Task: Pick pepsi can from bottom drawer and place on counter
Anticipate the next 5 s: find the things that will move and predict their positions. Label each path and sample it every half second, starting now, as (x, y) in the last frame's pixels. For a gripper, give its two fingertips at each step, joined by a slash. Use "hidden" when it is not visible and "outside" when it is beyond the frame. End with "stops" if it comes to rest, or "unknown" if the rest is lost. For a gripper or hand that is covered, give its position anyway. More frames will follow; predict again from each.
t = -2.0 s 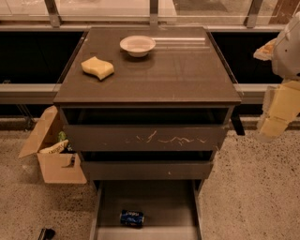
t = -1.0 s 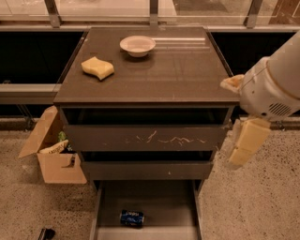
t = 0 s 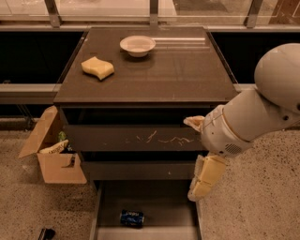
robot gripper with yellow fingers: (184, 121)/(192, 199) (173, 134)/(181, 208) (158, 151)/(166, 220) (148, 164)/(155, 228) (145, 167)/(150, 230) (143, 173)/(147, 232) (140, 180)/(143, 233) (142, 184)/(144, 234) (142, 187)/(142, 234) (137, 189)/(137, 234) (135, 190)/(135, 234)

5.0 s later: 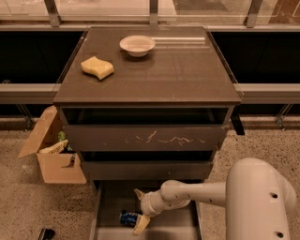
blue pepsi can: (132, 218) (132, 218) (132, 218) (132, 218) (132, 217) (134, 214) (140, 210) (150, 205) (155, 200) (158, 197) (161, 193)
robot gripper with yellow fingers: (135, 190)/(135, 234) (135, 192)/(134, 234) (134, 194)/(133, 235) (131, 200)/(130, 230) (129, 208)/(127, 224) (131, 206)/(130, 222) (136, 203)/(137, 219) (147, 195)/(147, 213) (152, 191)/(153, 209) (154, 187)/(156, 206) (156, 184)/(159, 203)

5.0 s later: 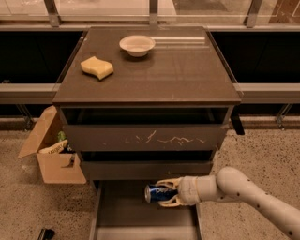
blue pepsi can: (161, 193) (169, 186) (176, 179) (186, 167) (201, 143) (204, 126) (200, 110) (191, 86) (183, 65) (180, 65) (178, 64)
robot gripper with yellow fingers: (156, 184)/(159, 203) (163, 176)/(166, 197) (171, 169)/(173, 191) (180, 155)/(183, 179) (194, 130)/(197, 156) (197, 113)/(201, 140) (192, 97)/(195, 122) (183, 73)/(187, 99) (176, 53)/(179, 78) (175, 52)/(175, 76) (174, 52)/(172, 74)

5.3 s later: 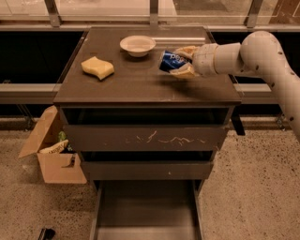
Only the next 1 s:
robot gripper with yellow fingers: (173, 52)/(170, 72) (181, 47)/(174, 76) (194, 32)/(178, 88)

